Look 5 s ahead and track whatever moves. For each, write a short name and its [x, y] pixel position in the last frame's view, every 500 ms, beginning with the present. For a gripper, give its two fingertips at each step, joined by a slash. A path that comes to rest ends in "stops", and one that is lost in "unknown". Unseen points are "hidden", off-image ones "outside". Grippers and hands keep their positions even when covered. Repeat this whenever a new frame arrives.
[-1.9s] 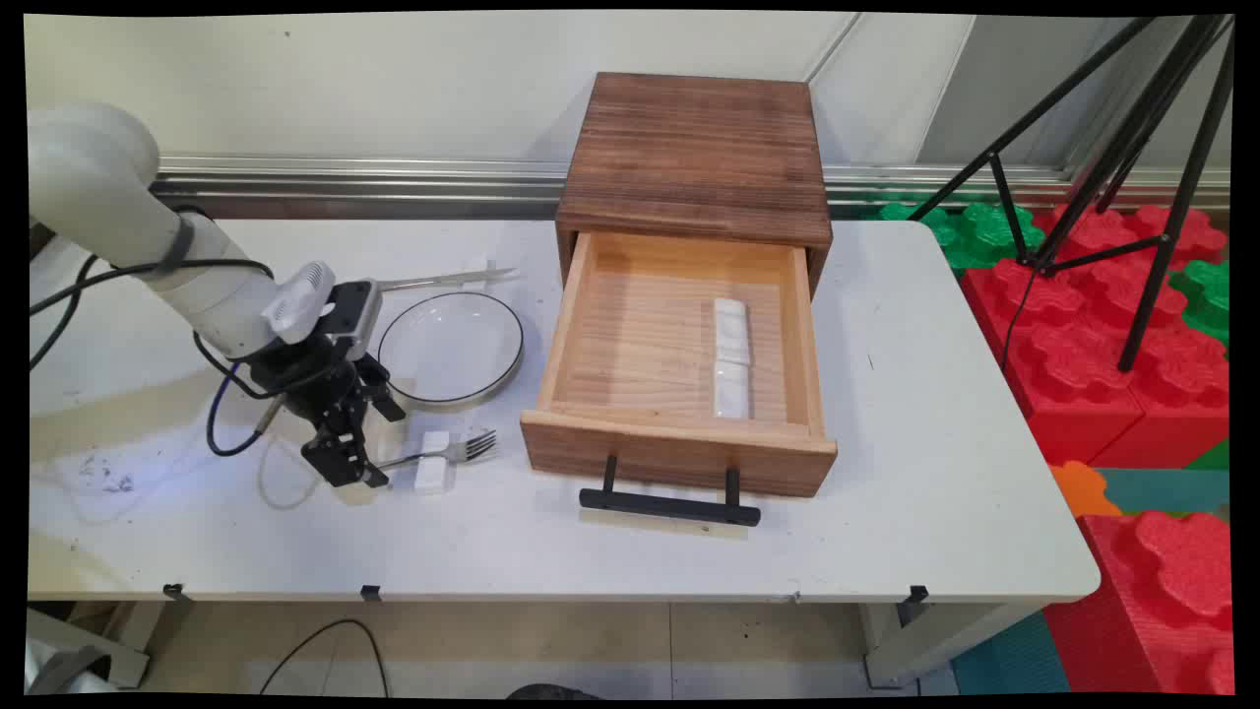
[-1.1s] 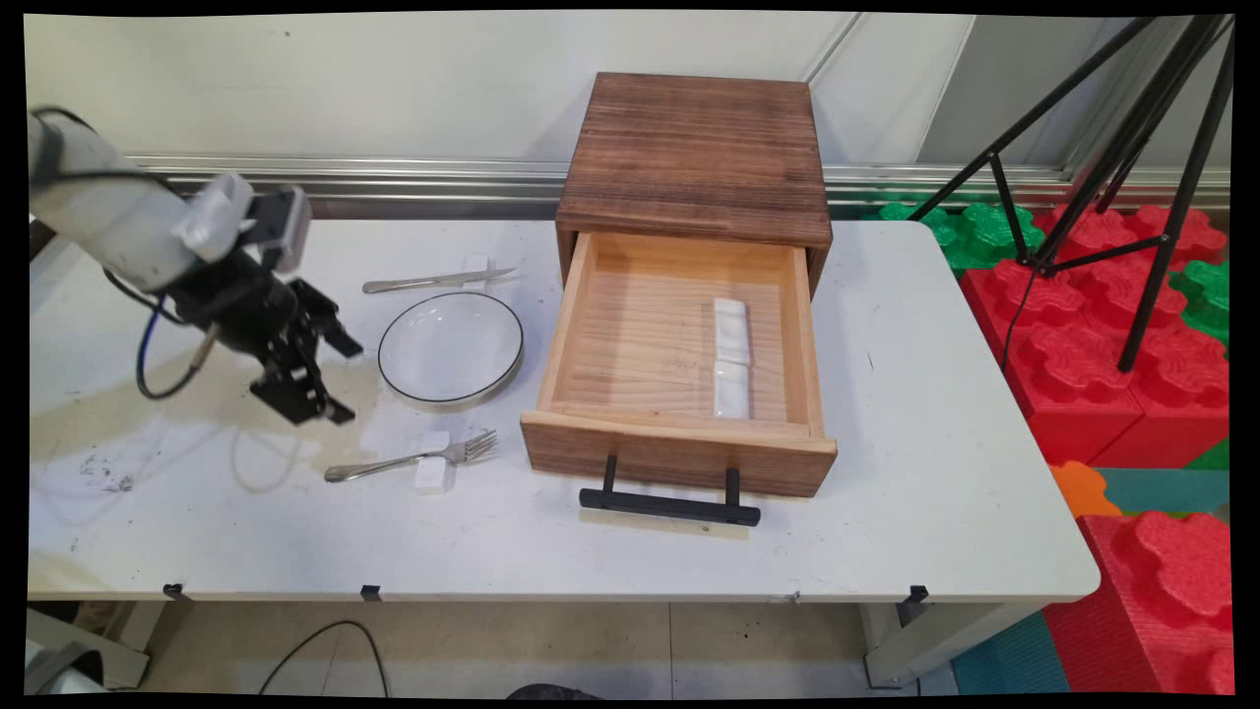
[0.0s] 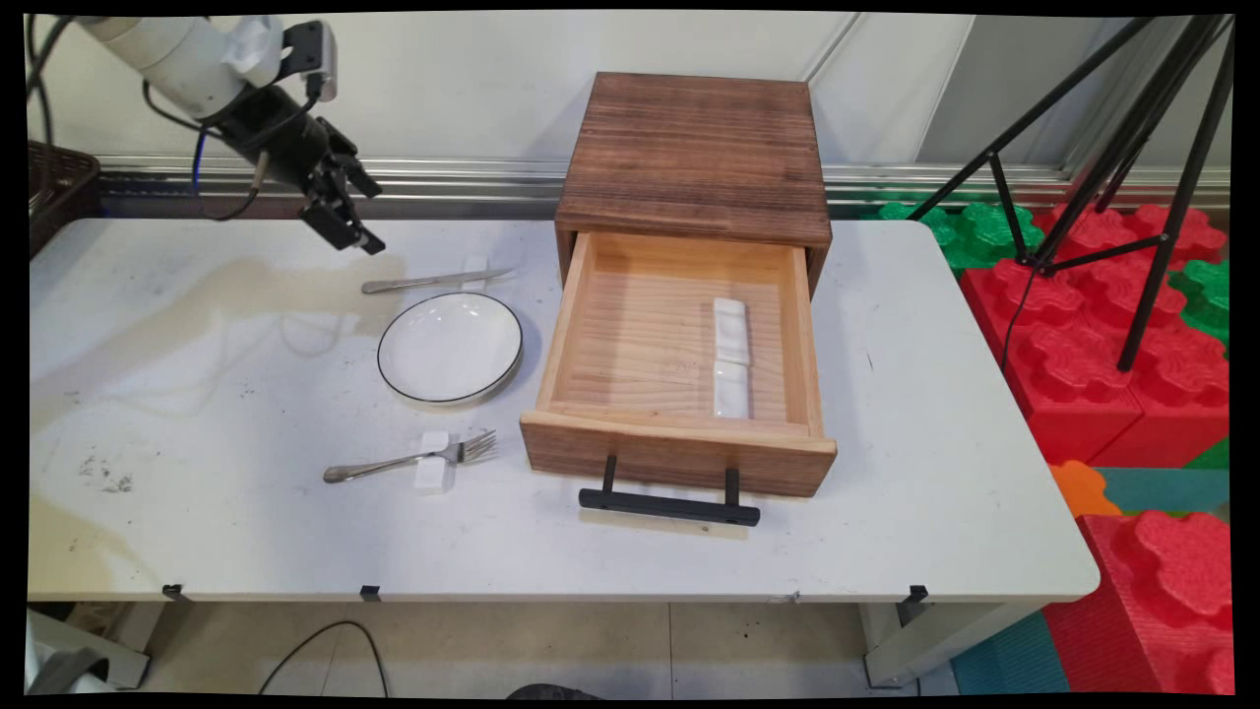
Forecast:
silver table knife: [439, 280] [439, 280] [439, 280] [439, 280] [439, 280] [439, 280] [437, 280] [429, 270] [418, 235] [406, 199] [425, 152]
black robot gripper: [380, 248]/[376, 191] [395, 241]/[395, 189] [408, 257]/[412, 209] [421, 273]/[427, 225] [432, 283]/[438, 237] [438, 287]/[444, 249] [439, 286]/[444, 268] [431, 274]/[435, 266] [420, 240]/[424, 232] [408, 205]/[412, 197] [427, 158]/[431, 150]

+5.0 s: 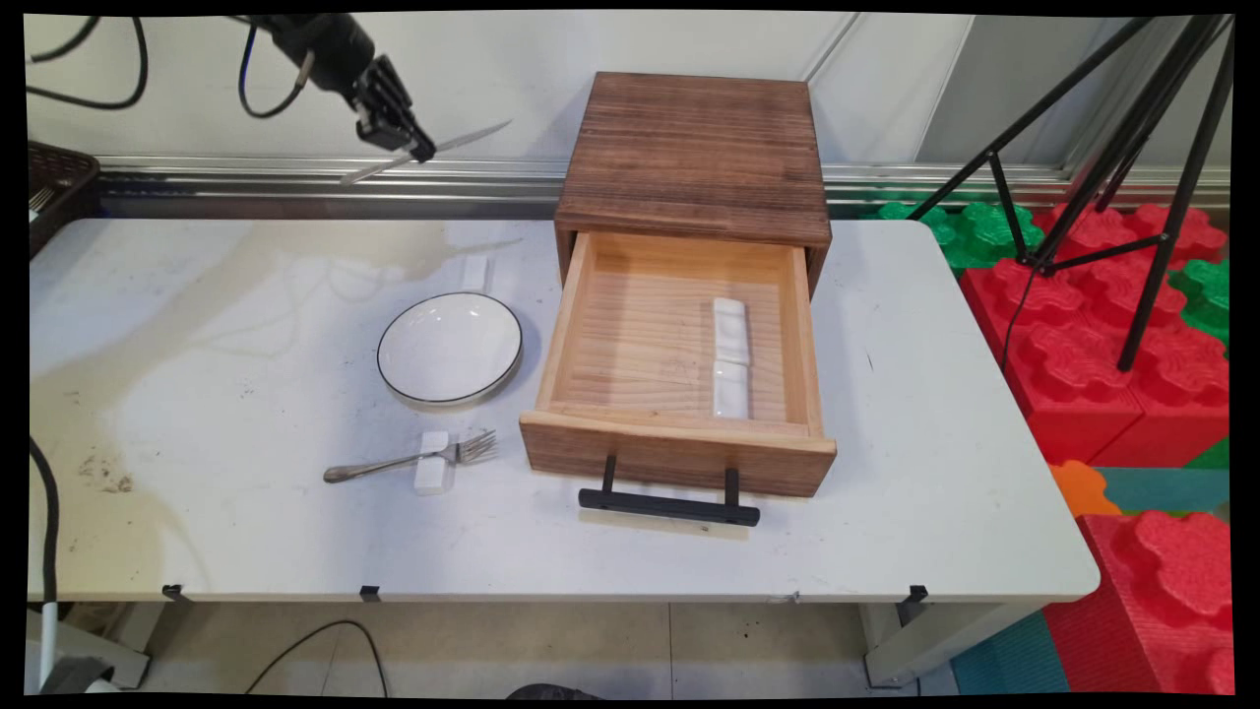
silver table knife: [425, 152] [479, 130] [539, 151] [599, 176] [654, 202] [671, 243] [683, 276] [687, 294] [689, 307] [688, 317] [687, 327]
black robot gripper: [427, 158]/[431, 150] [477, 137]/[483, 128] [535, 159]/[541, 149] [594, 183]/[600, 174] [648, 210]/[654, 200] [668, 251]/[673, 241] [682, 284]/[686, 274] [685, 301]/[689, 292] [687, 315]/[691, 300] [688, 326]/[691, 296] [689, 337]/[691, 293]

